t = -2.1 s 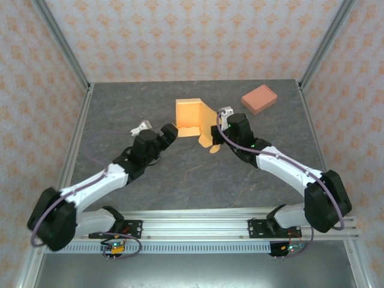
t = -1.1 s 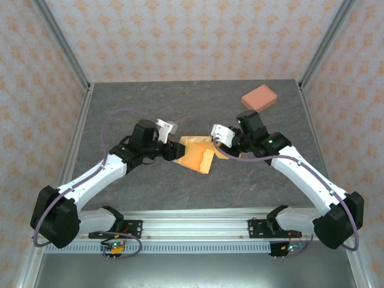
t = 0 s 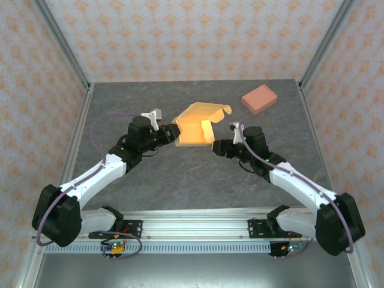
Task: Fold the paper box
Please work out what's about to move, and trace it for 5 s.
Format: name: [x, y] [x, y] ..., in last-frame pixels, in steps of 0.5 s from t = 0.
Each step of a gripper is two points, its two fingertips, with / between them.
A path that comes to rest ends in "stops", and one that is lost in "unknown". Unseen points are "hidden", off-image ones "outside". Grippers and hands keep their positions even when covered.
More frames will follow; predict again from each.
orange paper box: [197, 125] [200, 121] [202, 119] [201, 119] [201, 118] [202, 118] [204, 119] [202, 122] [198, 119] [196, 116] [194, 113]
robot's left gripper: [175, 130]/[180, 129] [178, 130]/[182, 128] [179, 130]/[183, 129] [178, 126]/[182, 125] [179, 127]/[183, 126] [179, 128]/[183, 126] [181, 129]/[186, 127] [182, 128]/[187, 127] [177, 125]/[182, 124] [179, 123]/[182, 120] [179, 124]/[181, 120]
robot's right gripper: [213, 144]/[222, 143] [208, 130]/[214, 131] [205, 127]/[212, 128] [205, 130]/[212, 131] [206, 125]/[215, 127] [210, 124]/[217, 125] [212, 123]/[214, 123] [209, 127]/[214, 126] [215, 123]/[225, 123] [221, 113]/[222, 125] [227, 105]/[221, 117]

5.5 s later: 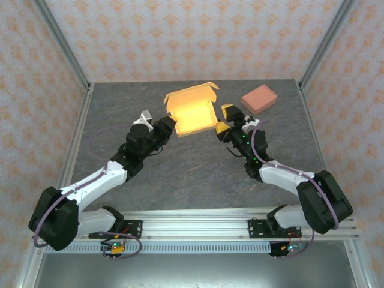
orange paper box: [192, 110] [193, 131] [190, 137] [189, 137] [190, 138] [193, 140] [193, 140] [192, 140] [195, 137] [198, 134] [201, 133]
robot's left gripper: [174, 123]/[176, 119] [174, 121]/[174, 119] [160, 144]/[173, 137] [160, 137]/[174, 123] [167, 151]/[173, 138] [173, 153]/[175, 145] [176, 157]/[178, 148] [174, 159]/[176, 150] [173, 158]/[175, 150] [177, 156]/[186, 137] [155, 148]/[171, 135]
robot's right gripper: [223, 106]/[217, 119] [220, 113]/[218, 126] [220, 133]/[227, 146] [211, 141]/[215, 158] [212, 139]/[216, 156] [203, 146]/[204, 164] [209, 146]/[209, 163] [207, 150]/[207, 159] [206, 149]/[206, 157] [216, 139]/[217, 146] [218, 143]/[222, 155]

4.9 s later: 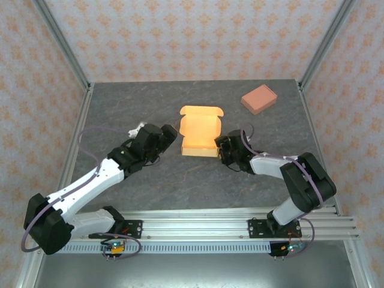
orange paper box: [200, 132] [202, 139] [202, 142] [202, 142] [202, 142] [203, 141] [200, 140] [201, 138] [200, 134] [201, 137] [202, 138]
robot's left gripper: [159, 148]/[173, 132] [154, 146]/[174, 142] [166, 142]/[183, 145] [176, 132]/[185, 134] [185, 133]/[186, 133] [186, 139]/[188, 138] [178, 130]/[188, 130] [172, 131]/[183, 131] [177, 130]/[187, 131] [178, 130]/[188, 132] [181, 131]/[189, 132]
robot's right gripper: [217, 142]/[220, 152] [225, 141]/[233, 151] [218, 139]/[228, 141] [216, 132]/[222, 132] [216, 134]/[219, 134] [219, 142]/[221, 142] [220, 139]/[221, 139] [221, 136]/[222, 136] [221, 128]/[221, 128] [223, 132]/[223, 132] [223, 132]/[223, 132]

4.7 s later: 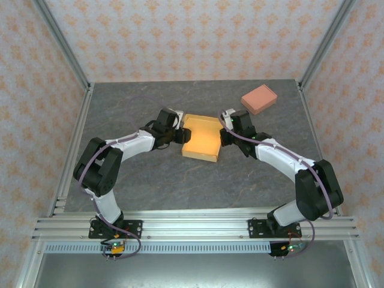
robot's left gripper: [180, 133]/[189, 134] [181, 129]/[190, 130] [186, 130]/[187, 130] [186, 136]/[186, 136] [180, 133]/[181, 133] [187, 139]/[189, 138] [179, 137]/[193, 135] [150, 128]/[171, 124] [160, 143]/[172, 127] [173, 143]/[177, 127] [181, 144]/[184, 130]
robot's right gripper: [223, 131]/[223, 131] [223, 132]/[223, 132] [221, 130]/[221, 130] [219, 133]/[219, 133] [209, 131]/[212, 131] [215, 145]/[219, 144] [224, 132]/[235, 133] [233, 117]/[243, 121] [227, 106]/[233, 118] [210, 113]/[215, 125] [209, 122]/[212, 130]

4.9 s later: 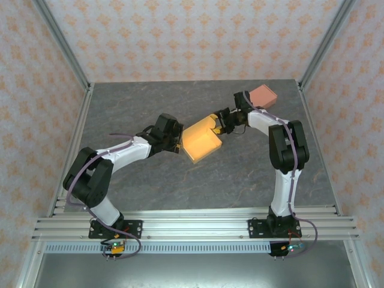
orange paper box: [201, 140] [206, 141] [207, 142] [204, 146] [204, 148] [204, 151] [206, 155] [206, 158] [205, 160] stops
robot's left gripper: [179, 144]/[182, 129] [183, 145]/[186, 131] [181, 145]/[183, 128] [182, 145]/[183, 128] [178, 149]/[180, 132] [180, 151]/[183, 134] [188, 152]/[190, 138] [187, 155]/[190, 148] [179, 161]/[182, 156] [173, 159]/[176, 154] [156, 147]/[167, 140]
robot's right gripper: [209, 120]/[213, 129] [212, 118]/[217, 129] [221, 108]/[225, 120] [211, 123]/[215, 134] [214, 120]/[219, 133] [214, 123]/[219, 135] [216, 130]/[220, 141] [220, 141]/[224, 150] [225, 147]/[232, 158] [226, 141]/[237, 152] [221, 153]/[235, 156]

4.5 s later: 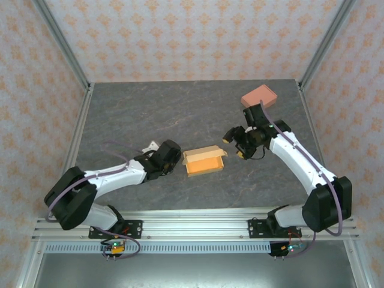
orange paper box: [205, 160] [205, 162] [205, 163] [199, 160] [198, 159] [197, 159] [196, 158] [194, 154] [197, 153] [202, 157] [203, 158]
robot's left gripper: [172, 159]/[176, 154] [156, 147]/[167, 140] [178, 157]/[190, 157] [179, 155]/[184, 155] [179, 154]/[183, 153] [179, 153]/[180, 153] [178, 152]/[179, 152] [170, 151]/[181, 150] [175, 156]/[187, 171] [182, 155]/[188, 172] [191, 157]/[193, 165]
robot's right gripper: [226, 141]/[237, 152] [221, 154]/[236, 156] [221, 161]/[235, 163] [220, 151]/[233, 154] [211, 155]/[223, 158] [204, 155]/[216, 160] [201, 154]/[211, 160] [200, 150]/[205, 156] [212, 148]/[216, 156] [212, 152]/[216, 160] [214, 146]/[221, 159]

